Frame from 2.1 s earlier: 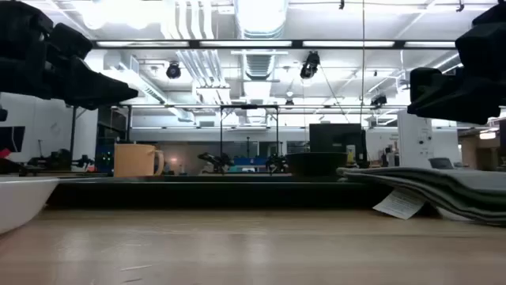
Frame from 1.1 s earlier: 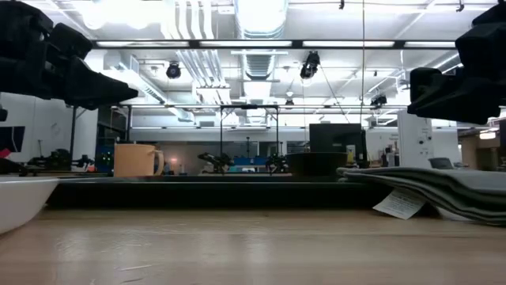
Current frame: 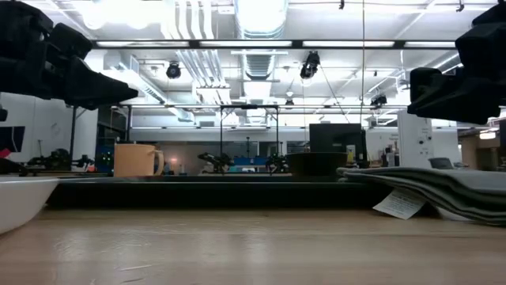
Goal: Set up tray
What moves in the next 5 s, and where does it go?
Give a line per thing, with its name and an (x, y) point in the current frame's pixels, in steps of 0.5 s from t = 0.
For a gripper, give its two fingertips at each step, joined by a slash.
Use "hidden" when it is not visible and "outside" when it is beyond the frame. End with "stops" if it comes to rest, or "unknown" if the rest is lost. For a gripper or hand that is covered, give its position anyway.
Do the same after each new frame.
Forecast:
robot's left gripper: (131, 107)/(124, 103) (131, 106)/(124, 103) (131, 106)/(124, 103) (131, 106)/(124, 103) (131, 106)/(124, 103) (131, 106)/(124, 103) (131, 106)/(124, 103) (131, 106)/(124, 103) (131, 107)/(124, 103) (131, 109)/(124, 104) (136, 99)/(131, 95)

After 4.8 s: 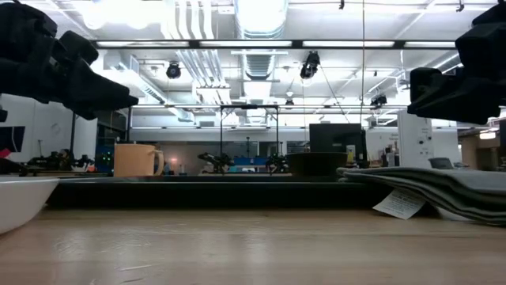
robot's left gripper: (131, 111)/(126, 105) (138, 92)/(135, 90) (136, 81)/(138, 78) (129, 83)/(129, 81) (132, 104)/(136, 105) (127, 131)/(133, 132) (132, 129)/(137, 132) (131, 146)/(136, 149) (127, 156)/(131, 159) (125, 164)/(129, 168) (125, 177)/(125, 177)

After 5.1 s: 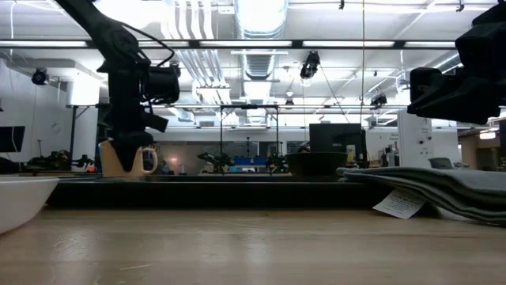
orange mug: (126, 160) (129, 157) (142, 148) (153, 146) (161, 152) (168, 158) (168, 160) (164, 161) stops
robot's left gripper: (125, 177)/(125, 177) (128, 169)/(129, 169) (146, 155)/(146, 155) (153, 150)/(153, 150) (163, 153)/(163, 153) (172, 166)/(172, 166) (165, 169)/(165, 169) (161, 171)/(161, 171) stops

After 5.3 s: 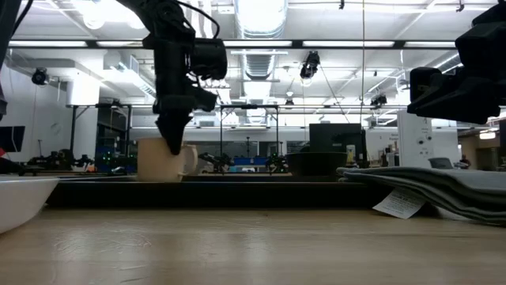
orange mug: (164, 162) (167, 162) (170, 162) (176, 162) stops
robot's left gripper: (173, 157)/(175, 158) (177, 149)/(178, 149) (179, 147)/(178, 147) (190, 132)/(189, 133) (190, 133)/(185, 134) (198, 141)/(193, 142) (199, 146)/(195, 148) stops

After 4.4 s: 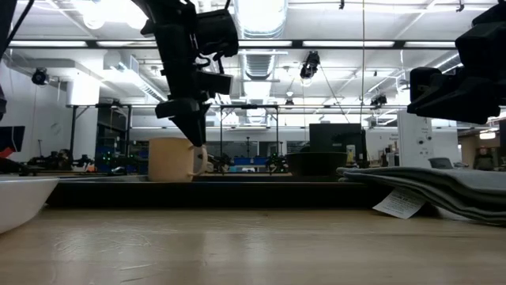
robot's left gripper: (201, 144)/(198, 147) (199, 143)/(197, 147) (199, 140)/(197, 145) (199, 134)/(197, 139) (206, 144)/(203, 148) (197, 153)/(194, 157) (200, 153)/(198, 157) (195, 154)/(194, 158) (196, 154)/(195, 158) (204, 135)/(202, 139) (192, 134)/(190, 137)

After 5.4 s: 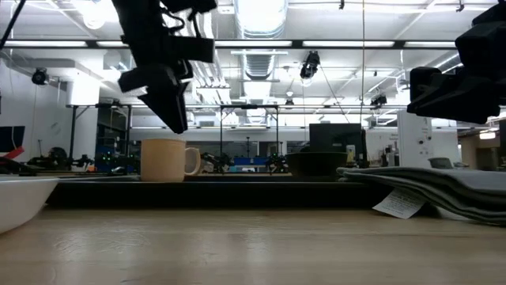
white shallow bowl: (22, 203) (22, 203) (22, 203) (22, 203) (22, 203) (22, 203) (22, 203) (22, 203) (24, 204) (36, 208) (46, 206)
robot's left gripper: (182, 130)/(179, 133) (161, 118)/(156, 120) (132, 116)/(124, 116) (94, 128)/(77, 126) (16, 150)/(5, 148) outside outside outside outside outside outside

